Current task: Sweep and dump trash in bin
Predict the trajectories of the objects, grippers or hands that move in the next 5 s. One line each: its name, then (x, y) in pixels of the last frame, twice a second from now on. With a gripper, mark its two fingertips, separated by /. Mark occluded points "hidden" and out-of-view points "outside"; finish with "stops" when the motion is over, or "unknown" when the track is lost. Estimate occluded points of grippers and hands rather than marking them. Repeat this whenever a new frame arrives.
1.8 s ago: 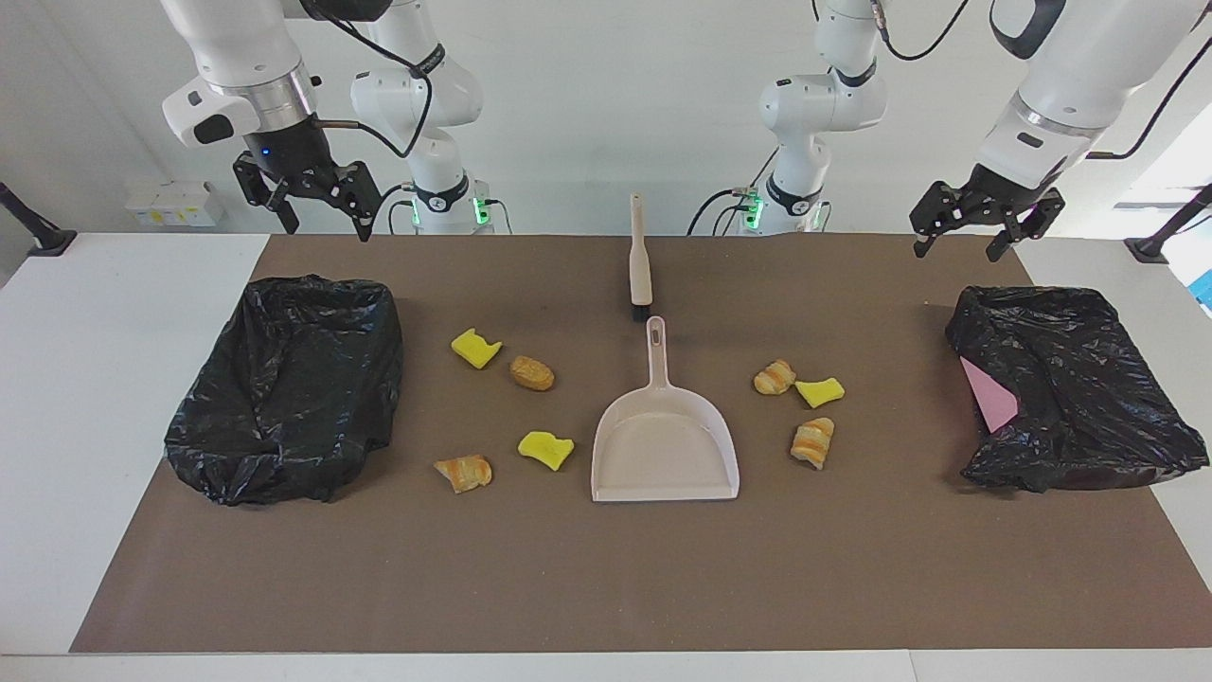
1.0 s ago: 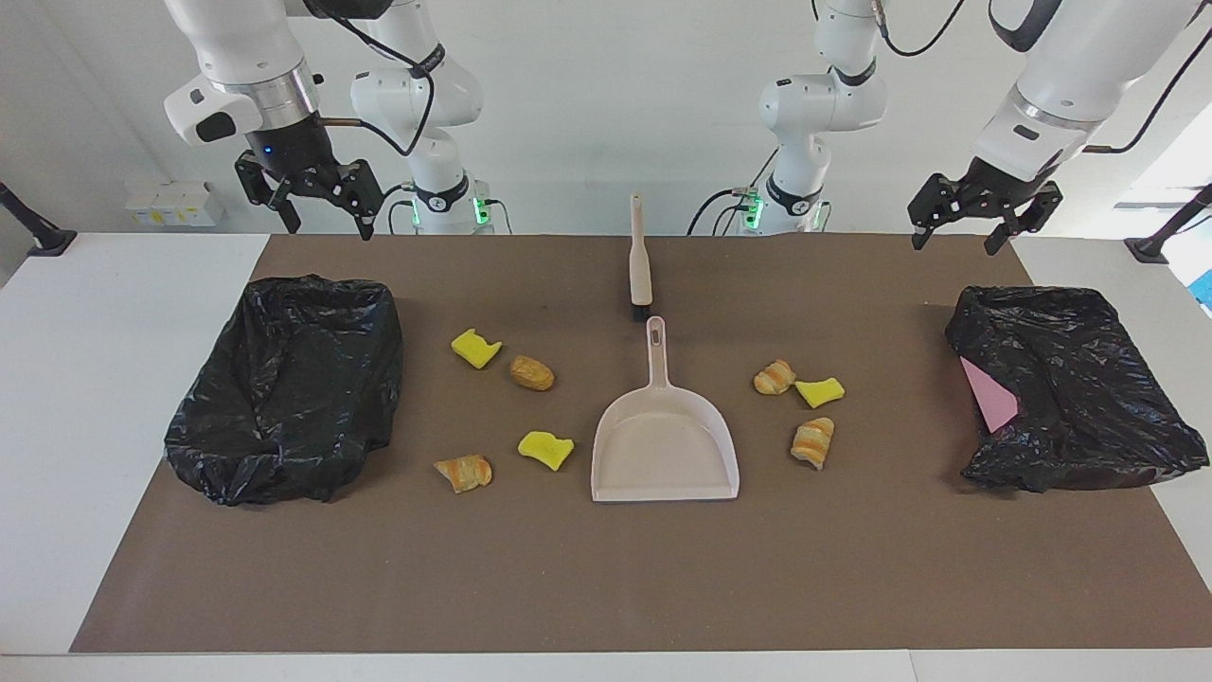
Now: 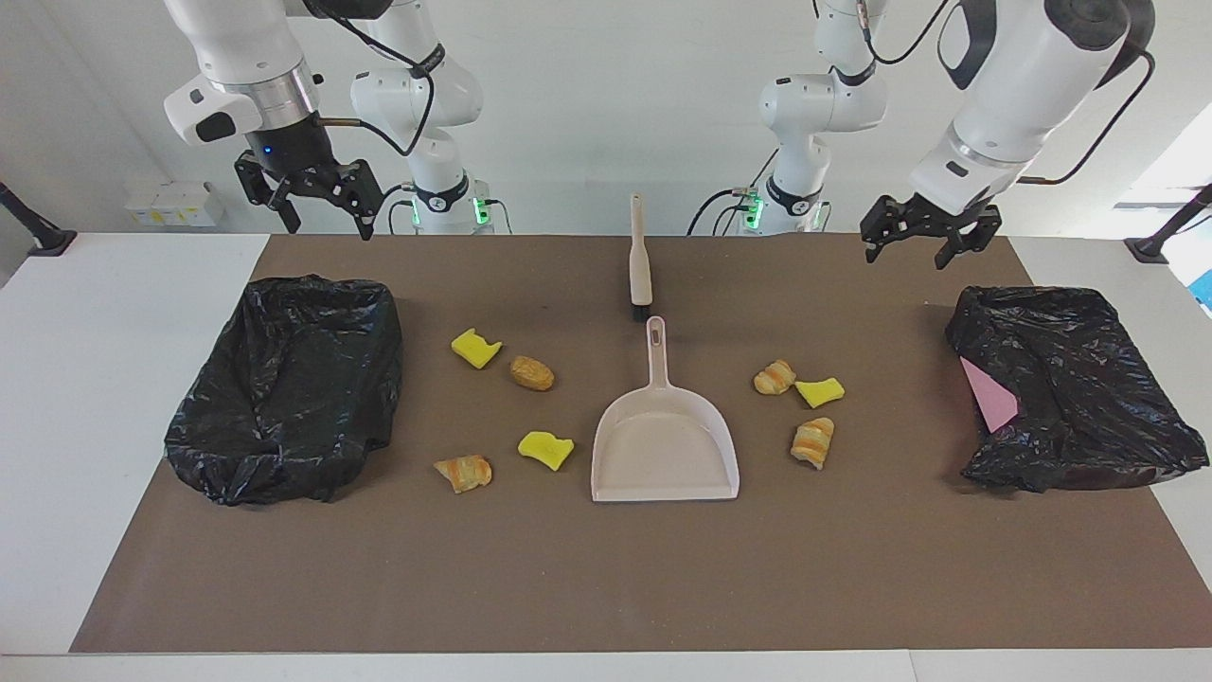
beige hand brush: (640, 265) (640, 265) (640, 265) (640, 265) (640, 265) (640, 265) (641, 265) (647, 265) (697, 277) (723, 294) (804, 317)
robot's left gripper: (849, 262)/(912, 268) (755, 260)/(812, 266) (677, 246)/(729, 252) (628, 240)/(674, 246) (617, 232)/(660, 237) (615, 229)/(656, 232) (623, 232)/(647, 234) (641, 236)/(653, 236) (683, 243)/(695, 243) (722, 261)/(734, 259) (781, 276)/(794, 274)
robot's right gripper: (298, 229)/(365, 236) (298, 229)/(365, 236) (297, 229)/(365, 236) (291, 228)/(357, 236) (373, 283)/(439, 287) (504, 353)/(564, 356) (595, 369)/(651, 373) (631, 366)/(683, 367) (638, 373)/(674, 373) (648, 375)/(664, 375) (638, 377)/(655, 374)

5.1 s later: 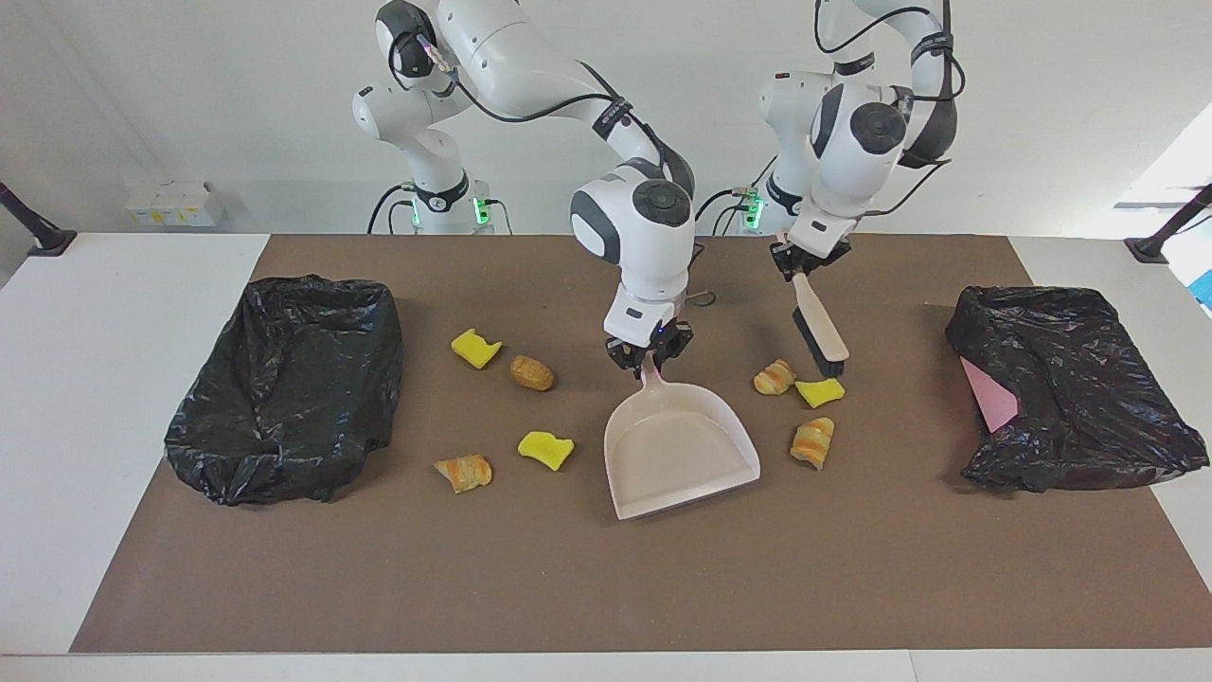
pale pink dustpan: (676, 438) (672, 428) (670, 421) (662, 387) (657, 364) stops
beige hand brush: (814, 320) (855, 349) (881, 371) (839, 375) (783, 371) (737, 352) (765, 359) (764, 373) (735, 366) (757, 364) (799, 374)
small bread piece: (775, 377) (775, 377) (775, 377) (763, 376) (733, 368) (703, 350) (693, 342) stops
yellow sponge scrap: (820, 392) (820, 392) (820, 392) (796, 391) (754, 386) (709, 377) (686, 372) (682, 371) (677, 367) (666, 356) (657, 349)
striped croissant piece: (812, 441) (812, 441) (812, 441) (801, 441) (762, 436) (736, 429) (736, 422) (728, 417) (696, 404) (670, 391) (661, 385)
robot's left gripper: (791, 280)/(804, 278) (851, 320)/(865, 320) (846, 347)/(859, 348) (823, 339)/(837, 341) (766, 327)/(779, 329) (707, 304)/(720, 306) (736, 309)/(749, 310) (784, 353)/(797, 355) (741, 328)/(753, 333) (736, 317)/(748, 323) (792, 328)/(805, 330)
robot's right gripper: (637, 377)/(653, 373) (613, 375)/(625, 367) (600, 369)/(607, 357) (599, 366)/(601, 352) stops

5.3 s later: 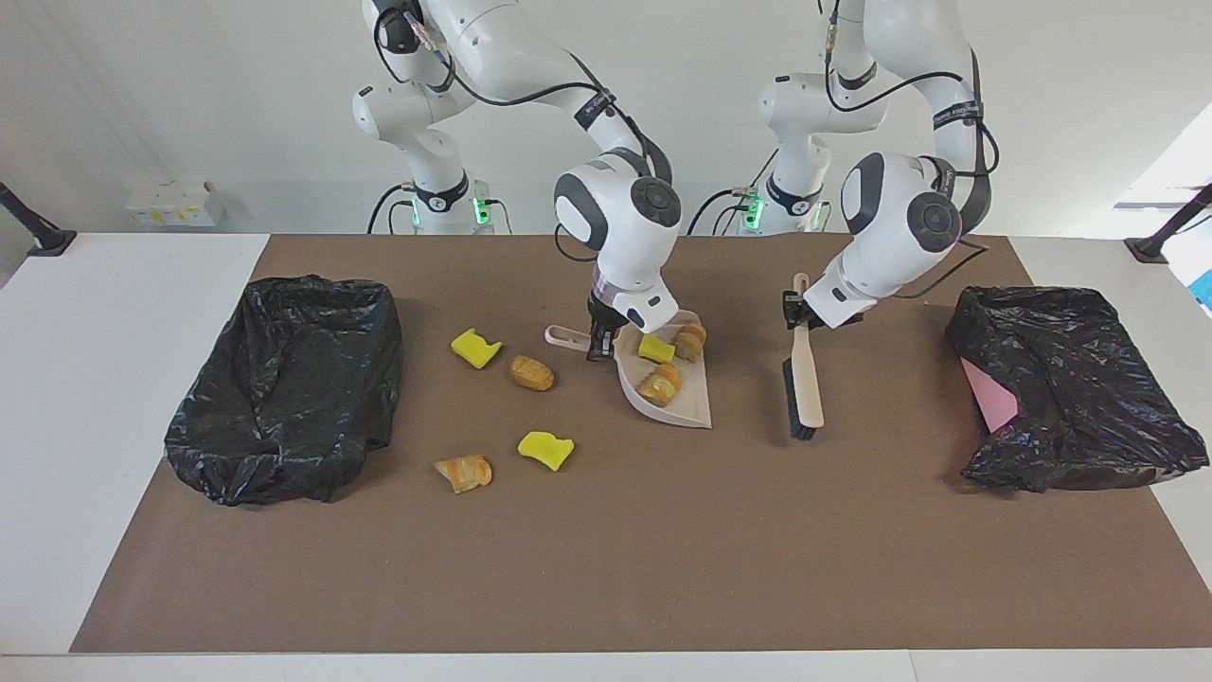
pale pink dustpan: (657, 364) (655, 364) (655, 364) (654, 364) (653, 364) (652, 365) (628, 365) (568, 357) (362, 336) (278, 337) (260, 339)
beige hand brush: (803, 371) (775, 354) (764, 345) (763, 345) (765, 346) (789, 355) (822, 364) (813, 360) (711, 322) (682, 310) (676, 303)
small bread piece: (689, 341) (689, 341) (689, 341) (688, 341) (687, 341) (685, 342) (663, 341) (610, 332) (423, 311) (344, 319) (351, 356)
yellow sponge scrap: (657, 349) (655, 349) (655, 349) (654, 349) (653, 349) (652, 352) (629, 350) (571, 340) (373, 317) (293, 320) (311, 331)
striped croissant piece: (661, 385) (659, 385) (659, 385) (658, 385) (657, 385) (656, 386) (632, 386) (571, 381) (359, 364) (273, 365) (285, 372)
robot's left gripper: (784, 326)/(797, 327) (756, 309)/(768, 310) (746, 304)/(758, 304) (746, 305)/(759, 305) (746, 306)/(759, 305) (766, 317)/(779, 316) (799, 322)/(811, 320) (763, 312)/(775, 310) (685, 289)/(697, 287) (660, 273)/(671, 272) (651, 269)/(673, 267)
robot's right gripper: (592, 360)/(593, 346) (591, 361)/(592, 347) (591, 361)/(592, 347) (591, 361)/(591, 347) (590, 361)/(591, 347) (589, 363)/(589, 349) (573, 368)/(574, 354) (439, 343)/(442, 327) (262, 325)/(271, 308) (160, 320)/(170, 304) (179, 304)/(188, 289)

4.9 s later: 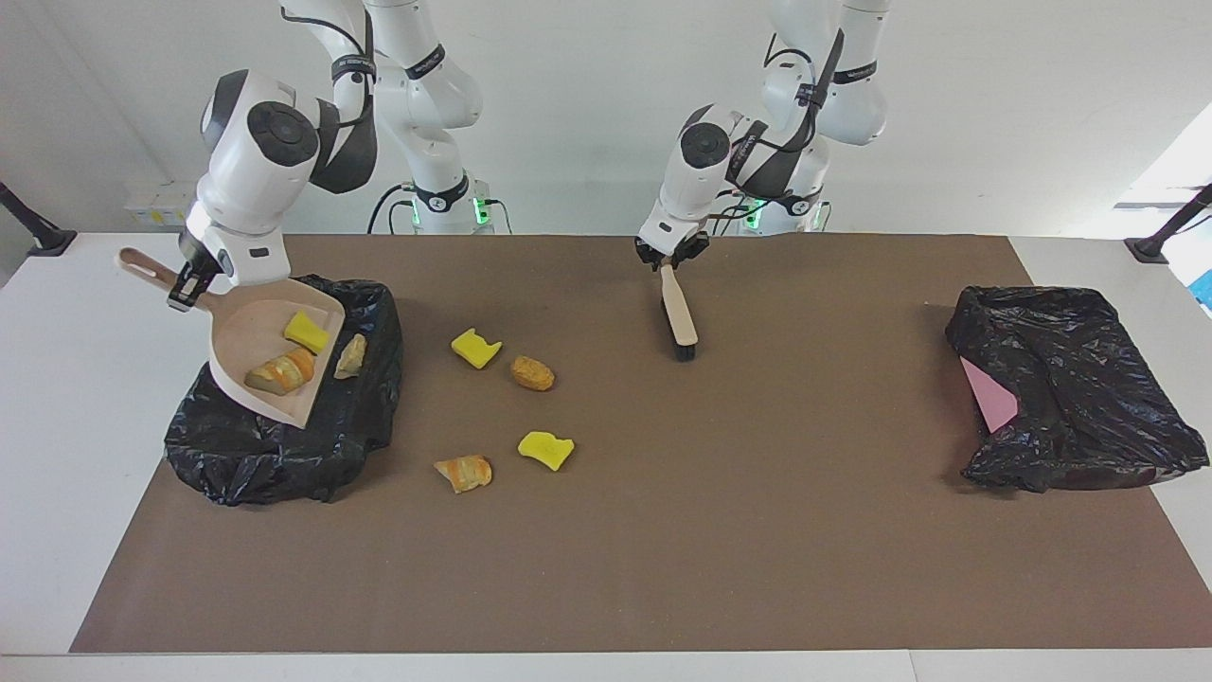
pale pink dustpan: (263, 341) (245, 330) (233, 317) (323, 349) (469, 412) (542, 432) (566, 437) (631, 455) (669, 452) (689, 445) (693, 440)
yellow sponge scrap: (307, 332) (331, 330) stops
striped croissant piece: (280, 371) (310, 375) (311, 390) stops
robot's left gripper: (653, 269)/(670, 267) (683, 299)/(727, 294) (765, 344)/(812, 341) (854, 356)/(905, 356) (886, 310)/(945, 312) (898, 289)/(960, 291) (906, 290)/(967, 290) (907, 290)/(968, 290) (907, 290)/(971, 293) (917, 293)/(982, 295) (918, 290)/(983, 292)
robot's right gripper: (176, 307)/(185, 291) (158, 280)/(167, 264) (155, 262)/(165, 247) (282, 313)/(296, 300) (432, 347)/(450, 340) (504, 352)/(524, 348) (574, 375)/(593, 372) (608, 381)/(626, 380) (650, 381)/(667, 380) (669, 376)/(686, 375) (669, 361)/(710, 362)

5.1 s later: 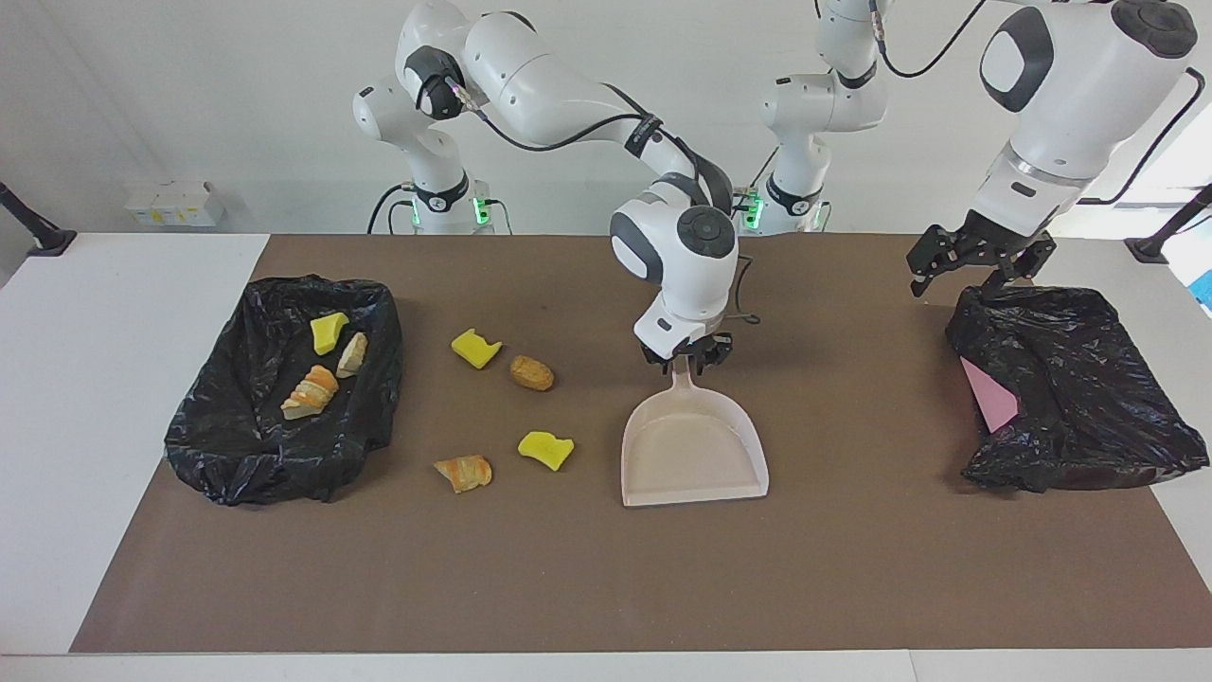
beige hand brush: (676, 303) (676, 303) (676, 303) (676, 303) (672, 300) (660, 293) (607, 282) (526, 289) (456, 305) (445, 324) (487, 341)
yellow sponge scrap: (475, 349) (475, 349) (475, 349) (475, 349) (475, 349) (475, 349) (475, 349) (475, 349) (475, 349) (485, 351) (515, 353)
robot's left gripper: (918, 289)/(983, 292) (912, 291)/(979, 296) (850, 340)/(915, 350) (743, 384)/(801, 394) (678, 368)/(731, 373) (667, 363)/(717, 367) (664, 360)/(696, 364) (665, 361)/(695, 363) (670, 361)/(686, 362) (699, 365)/(715, 370) (742, 359)/(757, 369)
robot's right gripper: (670, 354)/(712, 356) (667, 282)/(706, 282) (650, 258)/(685, 255) (643, 257)/(676, 253) (654, 257)/(666, 255) (653, 252)/(666, 251) (597, 228)/(610, 229) (532, 232)/(545, 236) (460, 250)/(472, 256) (459, 272)/(471, 279) (514, 289)/(526, 294)

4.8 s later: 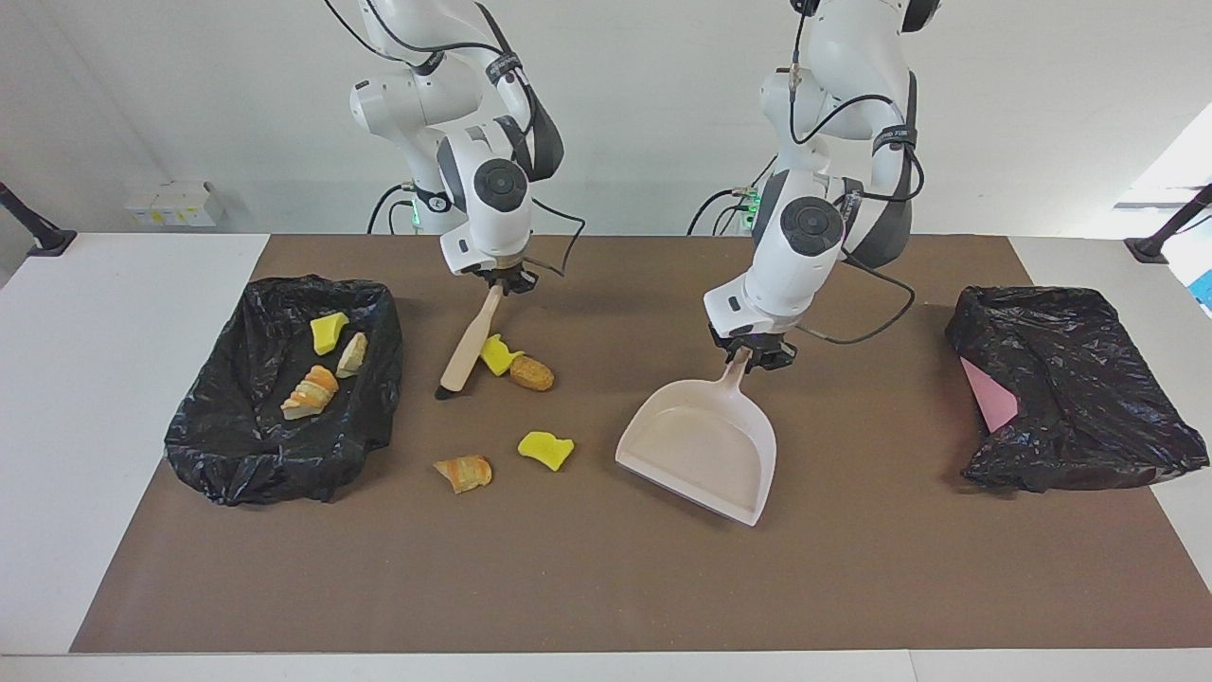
pale pink dustpan: (703, 439) (710, 415) (679, 391) (660, 367) (654, 359) (656, 363) (660, 367) stops
beige hand brush: (472, 337) (522, 348) (500, 354) (546, 341) (596, 334) (553, 354) (458, 400) (413, 427) (503, 419) (581, 380) (612, 349)
yellow sponge scrap: (498, 354) (552, 351) (553, 350) (565, 347) (595, 343) (593, 362) (587, 368) (587, 370) (587, 371) (607, 356) (612, 350)
brown oval bread roll: (532, 373) (562, 379) (562, 379) (583, 377) (637, 370) (636, 374) (641, 378) (646, 383) (646, 384) (653, 376) (659, 361)
yellow sponge scrap: (545, 449) (545, 449) (545, 449) (545, 449) (545, 449) (545, 449) (545, 449) (550, 447) (574, 436) (634, 405) (667, 386)
striped croissant piece: (464, 472) (464, 472) (464, 472) (464, 472) (464, 472) (464, 472) (464, 472) (477, 469) (543, 458) (614, 419) (649, 405)
robot's left gripper: (729, 361)/(745, 369) (767, 355)/(779, 368) (743, 341)/(753, 354) (727, 322)/(735, 335) (717, 322)/(724, 335) (723, 329)/(729, 343) stops
robot's right gripper: (494, 287)/(506, 292) (534, 294)/(547, 297) (491, 295)/(505, 295) (528, 283)/(541, 281) (586, 280)/(599, 277) (538, 294)/(553, 293) (430, 342)/(446, 342) (394, 369)/(410, 369) (476, 365)/(491, 363) (555, 319)/(568, 316) (586, 294)/(599, 291)

